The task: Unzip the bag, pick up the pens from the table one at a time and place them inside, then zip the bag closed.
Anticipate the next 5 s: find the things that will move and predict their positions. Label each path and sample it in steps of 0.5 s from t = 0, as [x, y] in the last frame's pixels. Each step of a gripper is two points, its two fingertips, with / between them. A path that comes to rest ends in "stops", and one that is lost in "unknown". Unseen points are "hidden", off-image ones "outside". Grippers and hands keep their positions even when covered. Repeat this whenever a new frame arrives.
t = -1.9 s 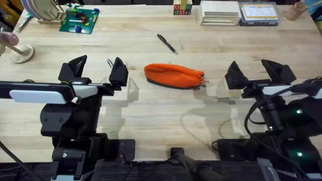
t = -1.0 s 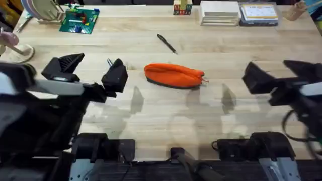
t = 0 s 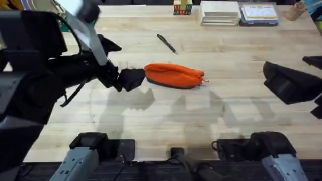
robot's left gripper: [122, 49]/[143, 67] [131, 44]/[142, 70] [133, 45]/[142, 71] [140, 52]/[147, 77] [149, 54]/[154, 77] [152, 58]/[157, 79] [156, 66]/[156, 66] stops
robot's right gripper: [269, 60]/[307, 55] [270, 58]/[309, 54] [270, 58]/[308, 54] [272, 58]/[311, 54] [273, 57]/[312, 54] [273, 57]/[312, 54] [273, 58]/[311, 54] [265, 66]/[300, 64] [256, 66]/[276, 79] [249, 60]/[265, 76] [220, 66]/[236, 84]

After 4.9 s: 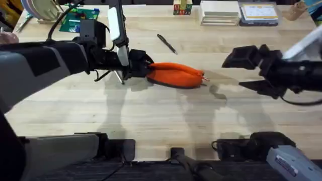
robot's right gripper: [226, 64]/[242, 81] [209, 63]/[224, 79] [205, 66]/[218, 78] [199, 67]/[209, 79] [200, 70]/[212, 83] [193, 65]/[205, 76] [191, 63]/[201, 76] [191, 65]/[203, 77] [184, 65]/[196, 75] [183, 62]/[194, 72] [186, 54]/[194, 63]

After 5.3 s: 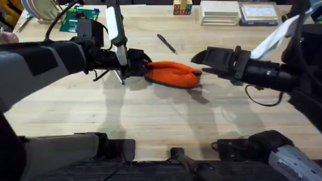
robot's right gripper: [193, 58]/[204, 67] [204, 53]/[222, 63] [189, 62]/[211, 74] [180, 64]/[202, 76] [179, 62]/[199, 77] [176, 64]/[196, 78] [180, 68]/[193, 76] [184, 70]/[190, 74] [182, 69]/[190, 75] [187, 71]/[187, 71] [187, 68]/[187, 68]

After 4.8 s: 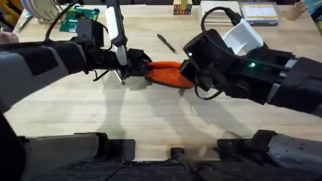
robot's right gripper: [187, 71]/[187, 71] [190, 61]/[190, 61] [190, 60]/[190, 60] [179, 54]/[201, 65] [174, 55]/[199, 60] [186, 42]/[213, 46] [180, 53]/[204, 55] [181, 58]/[203, 63] [182, 62]/[194, 66] [188, 64]/[188, 64] [183, 61]/[183, 61]

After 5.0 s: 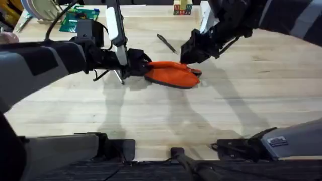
robot's left gripper: [154, 65]/[154, 65] [154, 65]/[154, 65] [154, 65]/[154, 65] [154, 65]/[154, 65] [154, 65]/[154, 65] [153, 55]/[158, 76] [151, 43]/[157, 68] [141, 40]/[154, 70] [133, 48]/[150, 76] [133, 52]/[150, 79] [133, 53]/[150, 80]
robot's right gripper: [183, 61]/[183, 61] [165, 58]/[165, 58] [146, 51]/[146, 51] [146, 51]/[161, 51] [176, 36]/[204, 30] [184, 43]/[213, 35] [187, 50]/[213, 34] [180, 58]/[200, 41] [187, 52]/[188, 51] [180, 64]/[180, 64] [177, 63]/[177, 62]

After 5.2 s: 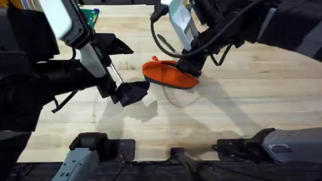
robot's left gripper: [133, 53]/[150, 80] [133, 53]/[150, 80] [133, 53]/[150, 80] [133, 53]/[150, 80] [133, 53]/[150, 80] [121, 49]/[142, 65] [104, 58]/[128, 58] [104, 70]/[125, 60] [105, 79]/[123, 67] [109, 73]/[112, 72] [113, 71]/[113, 71]
robot's right gripper: [178, 66]/[178, 66] [174, 66]/[174, 66] [170, 71]/[170, 71] [167, 85]/[174, 66] [168, 86]/[176, 66] [174, 74]/[187, 49] [180, 67]/[198, 40] [180, 67]/[198, 40] [180, 67]/[198, 40] [180, 67]/[198, 40] [181, 66]/[200, 39]

